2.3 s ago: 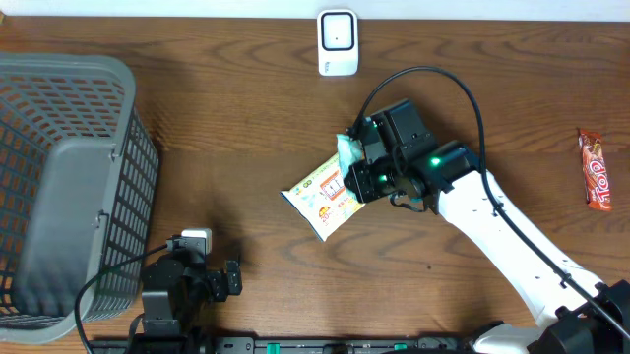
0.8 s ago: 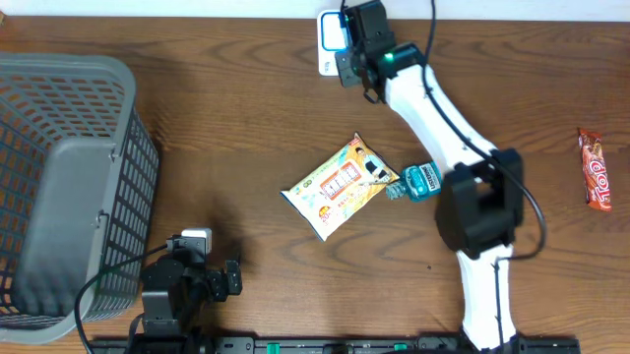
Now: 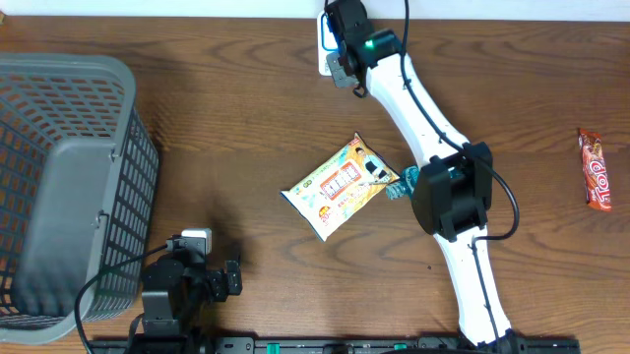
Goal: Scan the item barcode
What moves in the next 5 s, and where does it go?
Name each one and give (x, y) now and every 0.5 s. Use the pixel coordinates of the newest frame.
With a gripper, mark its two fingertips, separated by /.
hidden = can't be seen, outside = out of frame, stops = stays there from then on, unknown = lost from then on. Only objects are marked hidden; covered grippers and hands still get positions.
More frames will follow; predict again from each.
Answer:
mint green packet: hidden (483, 93) (506, 103) (539, 118) (521, 111) (510, 104) (510, 104) hidden (572, 110) stops
red candy bar: (595, 169) (595, 169) (599, 175) (606, 183) (608, 186) (608, 186) (608, 186) (608, 186) (608, 186) hidden hidden
robot's right gripper: (354, 64)/(357, 63) (454, 78)/(459, 78) (545, 142)/(549, 142) (569, 136)/(615, 158) outside (514, 52)/(514, 52) (488, 91)/(488, 91) (559, 120)/(559, 120) (591, 130)/(591, 130) (544, 66)/(544, 66) (573, 95)/(573, 95)

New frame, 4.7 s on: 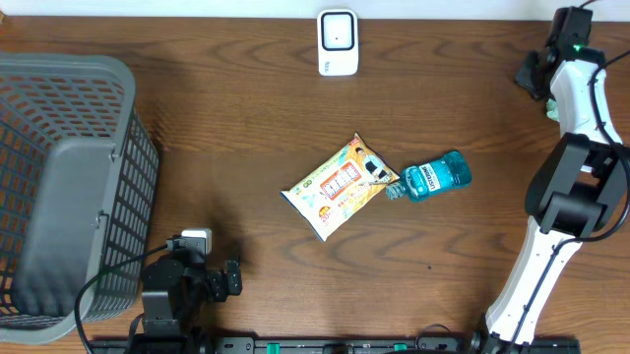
yellow snack bag: (340, 187) (340, 187) (340, 187) (340, 187) (340, 187) (340, 187) (340, 187) (340, 187) (345, 191) (350, 195) (355, 200)
robot's right gripper: (541, 80)/(541, 80) (586, 111)/(586, 111) (603, 142)/(603, 142) (605, 63)/(605, 63) (456, 77)/(505, 107) (369, 125)/(413, 156) (322, 164)/(369, 165) (314, 156)/(357, 174) (320, 165)/(341, 182) (318, 177)/(318, 177) (346, 187)/(346, 187)

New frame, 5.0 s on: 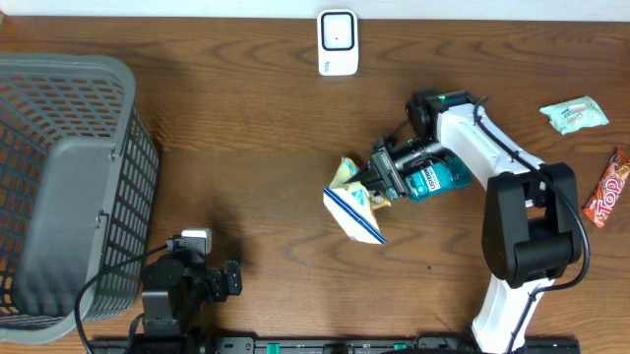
yellow snack bag: (355, 200) (356, 200) (367, 183) (393, 170) (407, 186) (389, 184) (381, 157) (380, 100) (358, 51) (362, 51) (388, 81)
robot's right gripper: (346, 187)/(346, 187) (352, 198)/(352, 198) (356, 173)/(356, 173) (397, 152)/(397, 152) (405, 172)/(405, 172) (375, 182)/(375, 182) (377, 159)/(377, 159) (385, 108)/(385, 108) (370, 28)/(370, 28) outside outside

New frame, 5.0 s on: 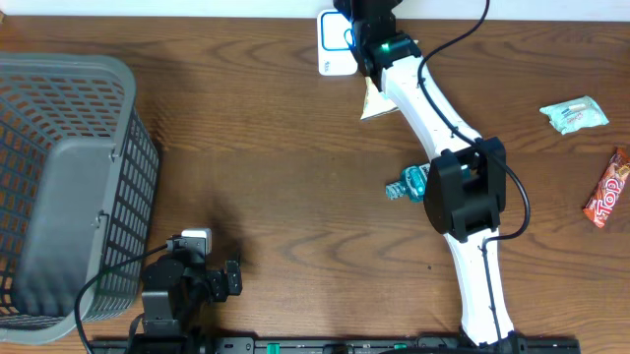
yellow snack bag: (388, 81) (388, 81) (388, 81) (388, 81) (389, 73) (373, 58) (334, 37) (312, 24) (373, 24) (501, 96) (568, 156)
robot's right gripper: outside (343, 38)/(372, 44) (358, 68)/(391, 69) (373, 80)/(409, 80) (381, 79)/(381, 79) (370, 44)/(370, 44) (324, 5)/(324, 5) (308, 20)/(308, 20) (346, 12)/(346, 12) (546, 77)/(546, 77) (593, 141)/(615, 155)

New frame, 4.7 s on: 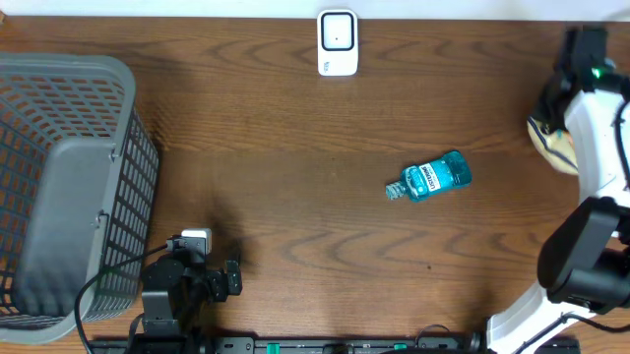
yellow snack bag: (559, 144) (575, 164) (581, 172) stops
teal mouthwash bottle: (431, 177) (431, 177) (431, 177) (431, 177) (431, 177) (420, 174) (406, 171) (392, 168) (383, 166) (380, 169) (378, 180)
robot's right gripper: (574, 120)/(574, 120) (580, 117)/(628, 145) (545, 59)/(592, 86) (424, 119)/(459, 157) (402, 146)/(428, 185) (402, 163)/(426, 198) (395, 177)/(413, 196) (373, 164)/(395, 181) (357, 175)/(380, 182) (361, 180)/(385, 190) (367, 199)/(376, 203)

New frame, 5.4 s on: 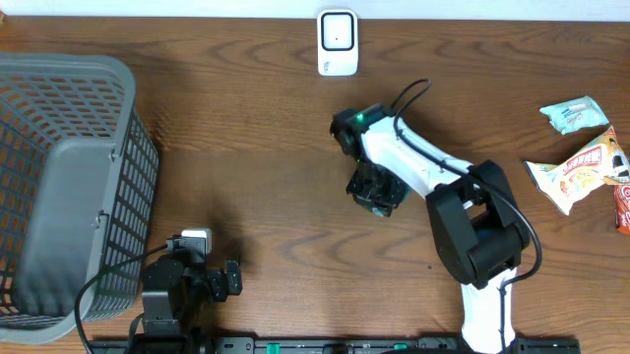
teal mouthwash bottle: (382, 187) (364, 199) (344, 201) (340, 214) (349, 233) (366, 229) (376, 214) (385, 251) (386, 256) stops
robot's right gripper: (376, 210)/(385, 213) (366, 221)/(377, 222) (345, 223)/(355, 225) (343, 214)/(353, 218) (361, 213)/(371, 215) (373, 204)/(384, 206) (376, 199)/(391, 200) (373, 189)/(397, 191) (372, 160)/(409, 169) (417, 148)/(480, 162) (373, 188)/(426, 197)

